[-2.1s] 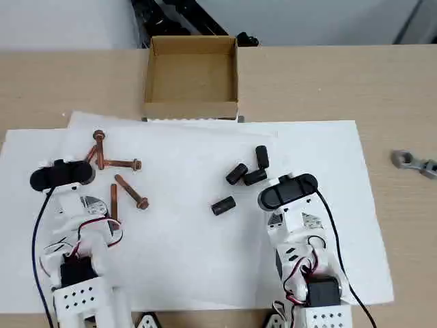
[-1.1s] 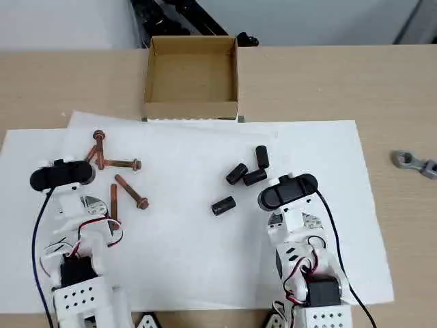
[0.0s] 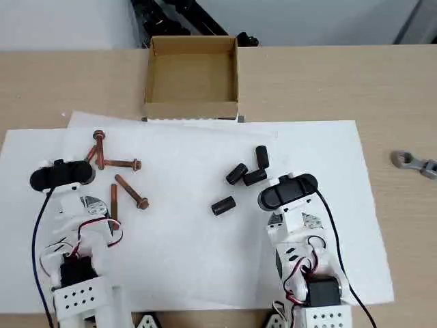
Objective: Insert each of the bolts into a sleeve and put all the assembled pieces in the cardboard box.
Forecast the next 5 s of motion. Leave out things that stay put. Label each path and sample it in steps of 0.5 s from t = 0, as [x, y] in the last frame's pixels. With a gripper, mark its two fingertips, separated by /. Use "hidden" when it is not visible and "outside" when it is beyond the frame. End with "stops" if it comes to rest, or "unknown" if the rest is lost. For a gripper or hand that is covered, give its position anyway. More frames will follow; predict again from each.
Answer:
left gripper: [79, 183]/[85, 183] [83, 193]/[89, 193] [76, 186]/[82, 186] [71, 171]/[77, 170] [83, 161]/[92, 159] [87, 148]/[102, 145] [85, 144]/[108, 140] [87, 148]/[115, 146] [92, 145]/[115, 141] [99, 147]/[112, 145] [90, 144]/[100, 142]
right gripper: [274, 197]/[279, 195] [274, 199]/[279, 197] [279, 203]/[284, 201] [294, 189]/[299, 187] [284, 173]/[290, 172] [276, 165]/[282, 163] [271, 165]/[277, 163] stops

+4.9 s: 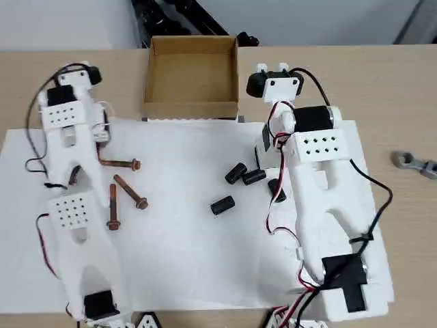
copper flange bolt: [98, 145] hidden [79, 149] [76, 147] [71, 144] [65, 141] [64, 139] [63, 138] [63, 137] [56, 98] [109, 81]
black sleeve: [277, 191] [277, 191] [277, 191] [276, 191] [276, 191] [275, 192] hidden hidden hidden [274, 128] hidden
left gripper: [92, 146]/[103, 144] [79, 136]/[89, 135] [75, 144]/[87, 143] [71, 147]/[82, 146] [65, 146]/[77, 145] [60, 145]/[71, 144] [58, 144]/[70, 143] [58, 143]/[69, 141] [57, 141]/[69, 140] [48, 102]/[64, 98] [101, 84]/[117, 82]
right gripper: [270, 164]/[277, 163] [268, 171]/[279, 168] [243, 184]/[262, 176] [241, 190]/[261, 182] [253, 192]/[271, 185] [265, 194]/[280, 189] [268, 183]/[282, 179] [269, 170]/[283, 166] [269, 156]/[283, 152] [265, 131]/[283, 127] [236, 148]/[252, 141]

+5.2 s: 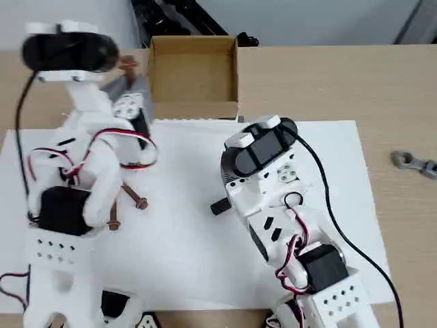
copper flange bolt: [130, 74] [131, 103] [137, 126] [160, 130] [179, 135] [177, 130] [176, 125] [174, 123] [175, 133] [183, 146] [190, 154]
black sleeve: hidden hidden [192, 172] [196, 174] [198, 176] [197, 176] [197, 175] [197, 175] [198, 176] [200, 177] [202, 177]
left gripper: [122, 77]/[139, 76] [125, 105]/[142, 102] [132, 128]/[149, 122] [154, 131]/[172, 126] [171, 136]/[191, 134] [170, 131]/[189, 128] [169, 126]/[187, 123] [167, 124]/[185, 121] [168, 134]/[187, 129] [174, 143]/[195, 140] [175, 145]/[199, 146]
right gripper: [224, 154]/[240, 147] [200, 166]/[218, 158] [182, 175]/[200, 166] [186, 174]/[202, 163] [188, 178]/[203, 164] [187, 177]/[203, 164] [187, 177]/[203, 165] [187, 177]/[203, 165] [188, 177]/[203, 164] [191, 179]/[205, 165] [192, 180]/[207, 164]

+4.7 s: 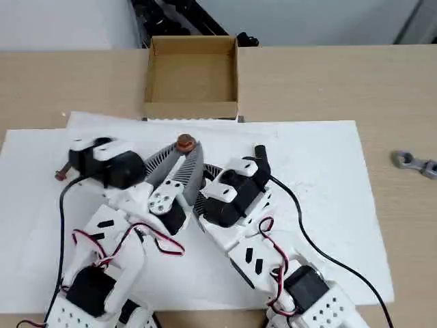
copper flange bolt: [187, 149] [192, 157] [197, 166] hidden [209, 114] [210, 97] [211, 80] [210, 75] [211, 74] [218, 74] [223, 74]
black sleeve: [201, 178] [202, 177] [204, 177] hidden hidden hidden hidden hidden [213, 82] [220, 83] [225, 83]
left gripper: [178, 143]/[198, 142] [173, 146]/[200, 148] [169, 148]/[202, 154] [113, 152]/[133, 154] [84, 162]/[94, 162] [86, 168]/[95, 168] [87, 174]/[95, 174] [76, 181]/[83, 182] [62, 185]/[76, 184] [56, 175]/[79, 171] [55, 163]/[79, 156]
right gripper: [192, 180]/[206, 165] [193, 180]/[207, 164] [194, 179]/[209, 162] [202, 152]/[217, 140] [205, 121]/[219, 114] [206, 105]/[220, 99] [207, 89]/[220, 83] [206, 86]/[222, 79] [212, 90]/[231, 82] [246, 108]/[265, 101] [281, 136]/[300, 131]

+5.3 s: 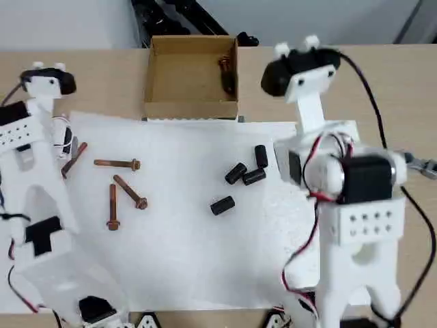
copper flange bolt: [72, 161] [71, 160] [69, 157] [71, 160] [79, 167] [87, 174] [88, 176] [94, 202] [92, 203] stops
left gripper: [52, 163]/[74, 156] [46, 174]/[64, 173] [52, 170]/[69, 171] [58, 169]/[68, 173] [63, 171]/[72, 179] [68, 174]/[76, 184] [68, 178]/[76, 188] [75, 202]/[83, 213] [65, 194]/[78, 199] [55, 187]/[74, 185] [45, 179]/[70, 171]
right gripper: [283, 152]/[300, 147] [289, 191]/[303, 186] [295, 193]/[307, 189] stops

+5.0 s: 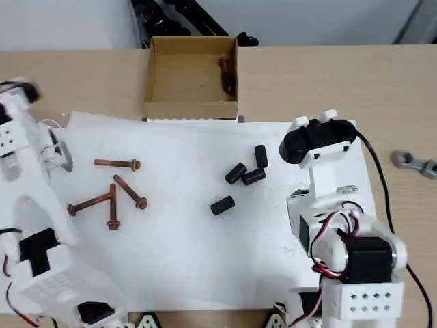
copper flange bolt: [90, 203] [90, 203] [90, 203] [91, 203] [90, 210] [81, 197] [66, 168] [51, 139] [27, 122] [31, 166] [38, 169]
copper flange bolt: [118, 164] [118, 164] [118, 164] [118, 164] [113, 169] [109, 174] [107, 178] [105, 182] stops
copper flange bolt: [130, 192] [130, 192] [130, 192] [130, 192] [128, 197] [125, 200] [124, 201] stops
copper flange bolt: [113, 208] [113, 208] [113, 208] [113, 208] [110, 213] [107, 217] [107, 219] stops
black sleeve: [261, 156] [261, 156] [261, 156] [261, 156] [257, 156] [250, 156] [244, 157] [238, 158] stops
black sleeve: [236, 174] [236, 174] [236, 174] [236, 174] [232, 174] [229, 175] stops
black sleeve: [254, 176] [254, 176] [254, 176] [254, 176] [250, 177] [247, 177] stops
white paper sheet: [160, 209] [160, 209] [160, 209] [160, 209] [156, 212] [154, 215] stops
left gripper: [45, 179]/[70, 171] [60, 212]/[87, 199] [62, 215]/[95, 190] [73, 222]/[100, 192] [79, 221]/[93, 204] [69, 199]/[80, 192] [56, 167]/[68, 163] [44, 136]/[56, 133] [21, 127]/[35, 124] [24, 165]/[39, 163] [31, 170]/[46, 168]
right gripper: [293, 194]/[305, 190] [293, 192]/[305, 188] [293, 192]/[305, 187] [293, 191]/[305, 187] [293, 191]/[305, 187] [294, 190]/[307, 186] [296, 189]/[309, 185] [298, 188]/[311, 184] [298, 192]/[313, 187] [271, 175]/[292, 168] [238, 163]/[262, 154]

